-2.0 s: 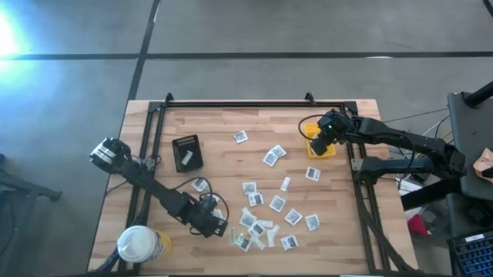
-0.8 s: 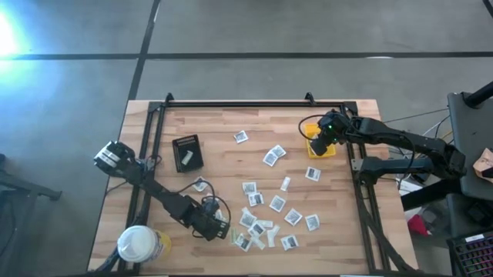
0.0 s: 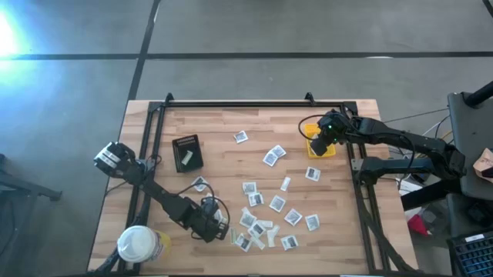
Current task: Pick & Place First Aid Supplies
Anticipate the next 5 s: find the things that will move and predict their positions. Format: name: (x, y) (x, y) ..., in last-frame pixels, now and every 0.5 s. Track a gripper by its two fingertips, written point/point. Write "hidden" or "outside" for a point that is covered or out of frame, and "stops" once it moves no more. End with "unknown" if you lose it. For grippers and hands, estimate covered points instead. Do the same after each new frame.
adhesive bandage strip: (220, 217) (218, 215) (209, 195) (200, 175) (193, 162) (191, 156) (190, 152) (191, 156) (192, 158) hidden hidden
robot's left gripper: (218, 228)/(218, 228) (218, 228)/(218, 228) (206, 207)/(206, 207) (197, 179)/(197, 179) (187, 163)/(187, 163) (186, 156)/(186, 156) (187, 156)/(187, 156) (184, 153)/(189, 156) (189, 144)/(193, 148) (202, 142)/(205, 147) (213, 155)/(215, 159)
robot's right gripper: (318, 136)/(320, 134) (317, 138)/(319, 136) (314, 143)/(316, 141) (310, 147)/(311, 145) (299, 144)/(300, 142) (293, 142)/(294, 140) (291, 149)/(292, 146) (289, 154)/(289, 151) (289, 150)/(290, 147) (288, 150)/(290, 147) (285, 154)/(288, 151)

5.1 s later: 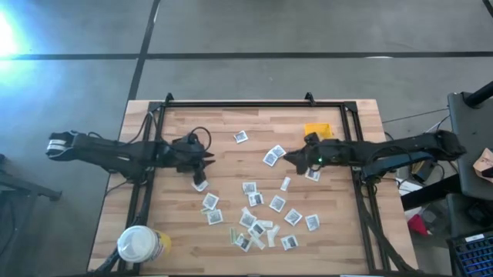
robot's right gripper: (283, 157)/(286, 155) (273, 165)/(276, 164) (274, 168)/(277, 164) (276, 166)/(274, 159) (274, 166)/(270, 161) (276, 166)/(272, 162) (274, 164)/(272, 161) (272, 162)/(271, 161) (272, 160)/(272, 160) (270, 158)/(270, 158) (275, 159)/(274, 156)

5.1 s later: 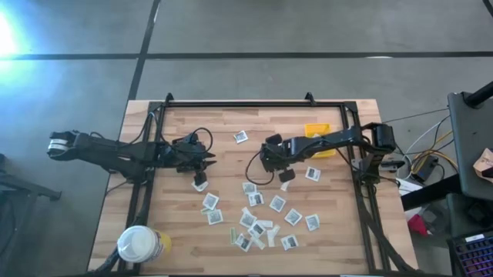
robot's right gripper: (274, 162)/(273, 158) (274, 162)/(272, 158) (275, 161)/(274, 158) (270, 156)/(270, 156) (274, 157)/(274, 157) (287, 147)/(287, 147) (306, 131)/(306, 131) (318, 132)/(318, 132) (316, 143)/(316, 143) (314, 145)/(315, 144) (310, 140)/(314, 137)

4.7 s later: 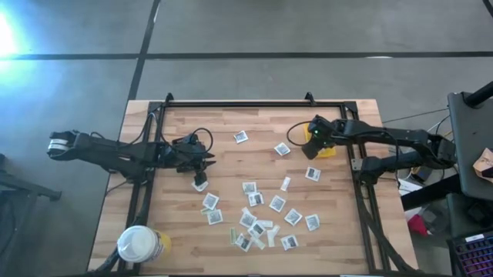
square white wipe packet: (200, 184) (200, 184) (200, 184) (200, 184) hidden hidden hidden hidden hidden (220, 189) (229, 188)
robot's left gripper: (214, 156)/(216, 161) (215, 160)/(217, 167) (210, 178)/(211, 186) (202, 195)/(202, 202) (199, 191)/(199, 198) (200, 185)/(201, 193) (199, 184)/(200, 192) (197, 188)/(197, 190) (200, 191)/(200, 191) (215, 193)/(215, 193) (227, 194)/(227, 194)
robot's right gripper: (311, 142)/(314, 140) (308, 142)/(311, 140) (306, 149)/(308, 147) (305, 149)/(307, 147) (304, 148)/(306, 147) (304, 148)/(306, 146) (304, 148)/(305, 146) (303, 148)/(305, 146) (303, 148)/(305, 147) (298, 157)/(299, 155) (286, 169)/(286, 167)

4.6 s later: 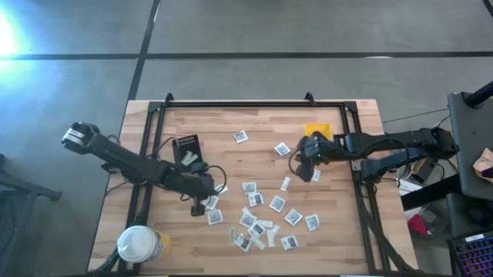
square white wipe packet: (220, 189) (231, 188) (241, 187) (251, 185) (251, 185) (255, 180) (265, 174) hidden hidden hidden (312, 142)
robot's left gripper: (218, 193)/(218, 193) (230, 194)/(230, 194) (241, 190)/(241, 190) (247, 189)/(247, 189) (248, 186)/(248, 186) (249, 178)/(249, 178) (247, 176)/(247, 177) (244, 171)/(244, 178) stops
robot's right gripper: (295, 160)/(296, 158) (284, 170)/(285, 168) (271, 180)/(270, 173) (259, 186)/(258, 176) (254, 189)/(253, 181) (255, 180)/(255, 180) (261, 177)/(261, 177) (283, 158)/(283, 158) (304, 132)/(304, 132) (313, 133)/(313, 133) (312, 144)/(312, 144)

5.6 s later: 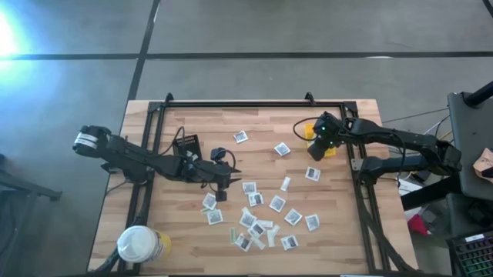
robot's left gripper: (240, 172)/(241, 178) (230, 175)/(230, 181) (217, 197)/(218, 203) (210, 211)/(211, 217) (225, 217)/(224, 224) (234, 215)/(232, 222) (236, 227)/(234, 233) (236, 223)/(234, 229) (235, 225)/(233, 231) (234, 226)/(233, 232) (233, 230)/(233, 231)
robot's right gripper: (315, 144)/(317, 142) (310, 143)/(313, 140) (306, 156)/(308, 153) (305, 163)/(306, 162) stops

